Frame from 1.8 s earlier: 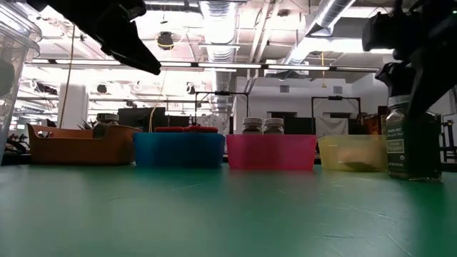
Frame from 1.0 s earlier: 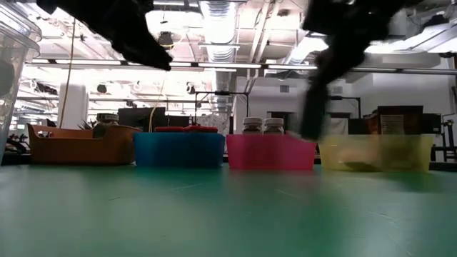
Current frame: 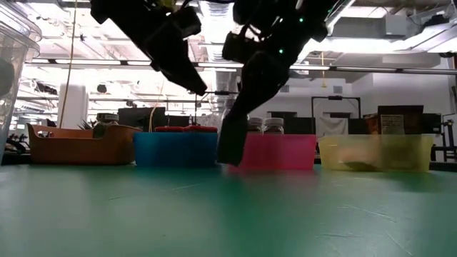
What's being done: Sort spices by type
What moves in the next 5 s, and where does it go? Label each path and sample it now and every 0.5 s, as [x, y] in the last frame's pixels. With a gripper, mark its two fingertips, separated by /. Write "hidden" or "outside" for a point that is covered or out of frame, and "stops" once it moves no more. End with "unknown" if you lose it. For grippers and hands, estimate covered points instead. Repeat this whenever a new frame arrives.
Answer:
green spice jar with dark lid: [233, 135] [229, 138] [228, 138] [228, 138] [228, 138] [228, 138] [224, 130] [213, 108] [162, 79] [122, 76] [101, 80]
robot's left gripper: [203, 92]/[204, 89] [204, 91]/[206, 87] [211, 84]/[215, 77] [232, 83]/[240, 74] [244, 104]/[250, 96] [249, 120]/[253, 114] [248, 122]/[250, 119] [234, 93]/[235, 88] [178, 69]/[181, 67] [140, 69]/[146, 72] [119, 70]/[126, 74]
robot's right gripper: [229, 118]/[229, 119] [232, 102]/[231, 105] [268, 112]/[267, 115] [276, 104]/[276, 110] [294, 93]/[292, 100] stops

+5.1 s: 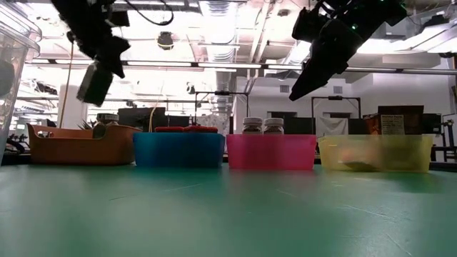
green spice jar with dark lid: [97, 81] [95, 93] [92, 106] [92, 116] [102, 122] [102, 127] [101, 131] [99, 135] stops
robot's left gripper: [115, 71]/[123, 76] [95, 83]/[105, 86] [94, 100]/[104, 102] [106, 103]/[115, 103] [122, 108]/[128, 109] [124, 113]/[129, 113] [121, 114]/[128, 115] [144, 85]/[149, 84] [149, 87]/[149, 84] [135, 84]/[131, 76] [126, 93]/[119, 83]
robot's right gripper: [292, 91]/[290, 98] [291, 90]/[289, 97] [291, 90]/[288, 97] [290, 89]/[288, 97] [290, 89]/[288, 97] [290, 89]/[288, 97] [290, 89]/[288, 97] [291, 89]/[286, 95] [319, 76]/[317, 85] [353, 75]/[348, 89] [370, 67]/[357, 84]

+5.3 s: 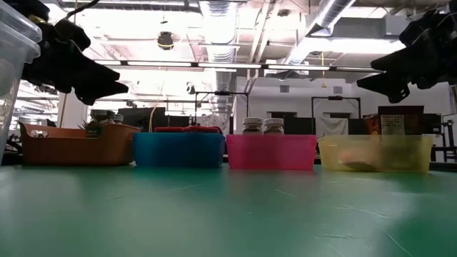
robot's left gripper: [127, 92]/[120, 82] [123, 102]/[117, 92] [122, 104]/[116, 95] stops

